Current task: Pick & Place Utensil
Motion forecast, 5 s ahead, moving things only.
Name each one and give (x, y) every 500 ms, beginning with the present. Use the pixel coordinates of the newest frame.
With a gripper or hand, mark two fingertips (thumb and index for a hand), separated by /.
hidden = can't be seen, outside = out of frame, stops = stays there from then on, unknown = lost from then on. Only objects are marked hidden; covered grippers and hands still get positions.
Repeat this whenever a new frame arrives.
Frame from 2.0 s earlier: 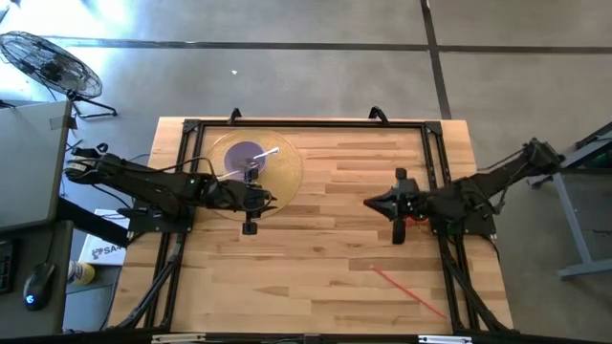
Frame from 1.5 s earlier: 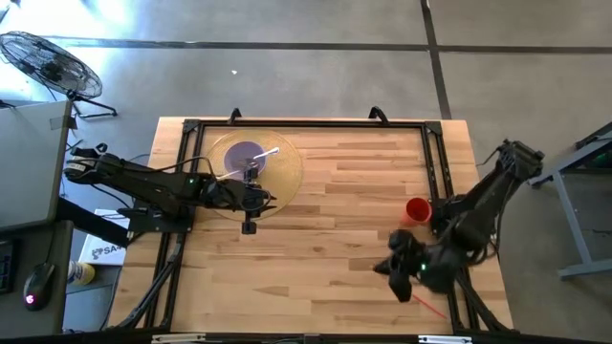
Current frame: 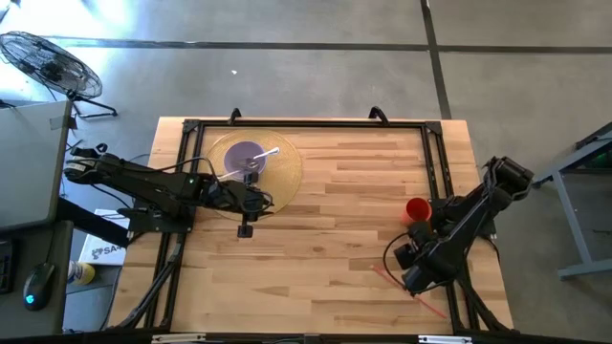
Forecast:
red plastic cup: (415, 212) (412, 209) (407, 204) (401, 199) (392, 194) (380, 187) (373, 183) (369, 180) (364, 177) (360, 177) (345, 168)
robot's right gripper: (411, 245)/(433, 235) (407, 230)/(429, 222) (393, 221)/(414, 212) (394, 218)/(415, 210) (378, 211)/(398, 202) (368, 202)/(386, 191) (366, 192)/(385, 181) (359, 195)/(376, 183) (354, 185)/(371, 174) (346, 182)/(361, 168) (337, 177)/(349, 165)

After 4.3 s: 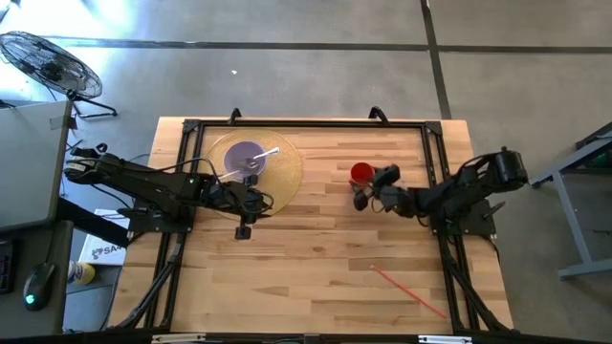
red plastic cup: (361, 177) (355, 175) (329, 157) (312, 150) (298, 146) (289, 146) (291, 153) (290, 159) (289, 165) stops
robot's left gripper: (272, 209)/(271, 216) (270, 208)/(270, 214) (259, 201)/(259, 207) (249, 198)/(248, 205) (248, 199)/(248, 205) (248, 200)/(247, 206) (248, 200)/(247, 207) (249, 200)/(248, 206) (249, 199)/(248, 206) (252, 201)/(252, 207) (254, 202)/(254, 208)
robot's right gripper: (348, 182)/(365, 168) (345, 180)/(358, 168) (320, 162)/(333, 150) (286, 143)/(299, 131) (281, 141)/(294, 131) (280, 146)/(293, 133) (282, 155)/(295, 142) (282, 163)/(293, 150) (280, 171)/(290, 156) stops

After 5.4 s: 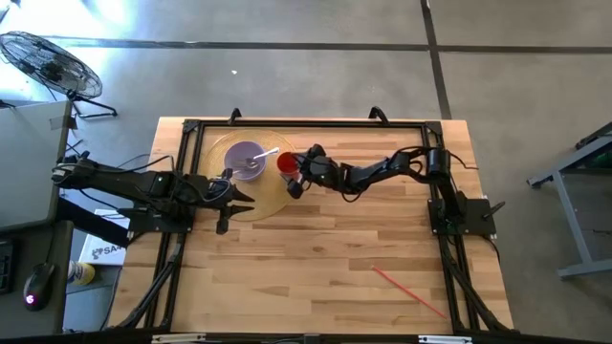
red plastic cup: (289, 166) (289, 167) (289, 167) (289, 167) (289, 167) (289, 167) (290, 167) (291, 154) (292, 123) (280, 122) (274, 131)
hand on the left: outside outside outside outside outside outside outside outside (236, 341)/(241, 333) (227, 338)/(233, 325) (223, 339)/(230, 326)
robot's left gripper: (255, 201)/(254, 208) (258, 195)/(259, 202) (273, 195)/(274, 201) (282, 172)/(284, 183) (288, 164)/(287, 182) (290, 167)/(287, 180) (288, 170)/(287, 174) (292, 169)/(292, 169) (297, 129)/(297, 129) (278, 126)/(278, 127) (275, 135)/(275, 135)
robot's right gripper: (280, 174)/(292, 156) (286, 181)/(297, 163) (294, 199)/(302, 178) (291, 220)/(299, 197) (294, 227)/(300, 203) (306, 233)/(312, 210) stops

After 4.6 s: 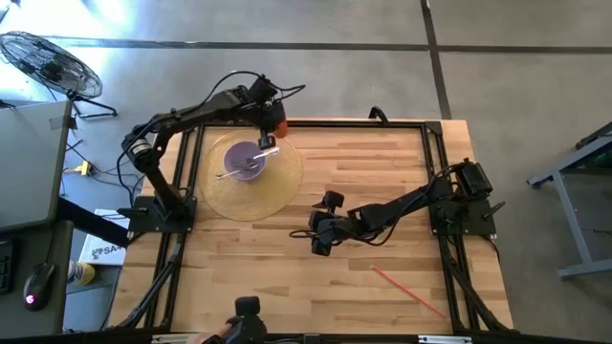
red drinking straw: (408, 292) (408, 292) (408, 292) (408, 292) (408, 292) (408, 292) (408, 292) (408, 292) (408, 292) (404, 294) (363, 254)
robot's left gripper: (278, 127)/(278, 127) (274, 136)/(274, 136) (275, 135)/(275, 136) (273, 131)/(274, 137) (272, 128)/(273, 133) (258, 136)/(259, 141) (240, 143)/(240, 149) (237, 138)/(238, 144) stops
robot's right gripper: (305, 232)/(312, 208) (305, 232)/(312, 208) (305, 232)/(312, 208) (305, 233)/(312, 208) (304, 234)/(311, 210) (308, 236)/(313, 211) (351, 258)/(361, 238) (375, 273)/(384, 264) (377, 274)/(382, 269) (375, 270)/(377, 268) (348, 243)/(348, 243)

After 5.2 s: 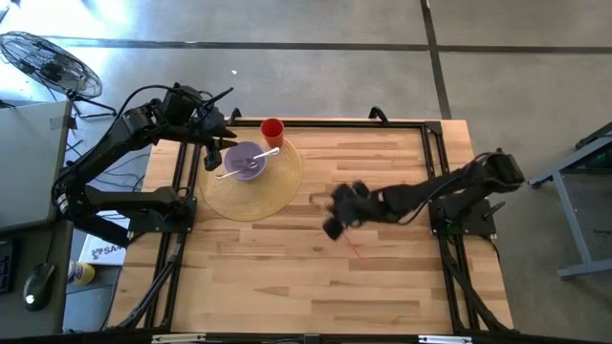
red drinking straw: (346, 238) (321, 196) (296, 155) (277, 121) (281, 128) (283, 133) stops
robot's left gripper: (236, 137)/(237, 143) (236, 137)/(238, 143) (236, 137)/(238, 143) (236, 137)/(238, 143) (236, 137)/(238, 143) (236, 137)/(238, 143) (236, 136)/(237, 143) (236, 136)/(237, 143) (249, 153)/(248, 160) (247, 164)/(248, 169) (247, 170)/(247, 175)
robot's right gripper: (327, 211)/(328, 211) (308, 124)/(308, 124) (295, 97)/(296, 97) (278, 107)/(279, 107) (276, 111)/(282, 108) (281, 102)/(291, 95) (291, 165)/(297, 152) (289, 227)/(290, 213) (287, 247)/(288, 233) (302, 233)/(303, 219) (332, 216)/(334, 203)

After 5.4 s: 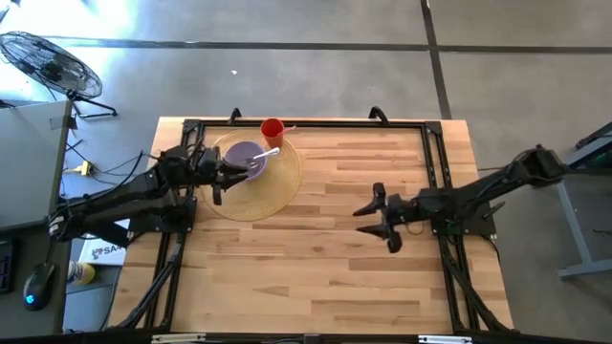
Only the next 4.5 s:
robot's right gripper: (357, 229)/(353, 216) (373, 212)/(368, 199) (381, 196)/(376, 184) (378, 186)/(376, 175) (384, 201)/(380, 189) (386, 197)/(385, 185) stops

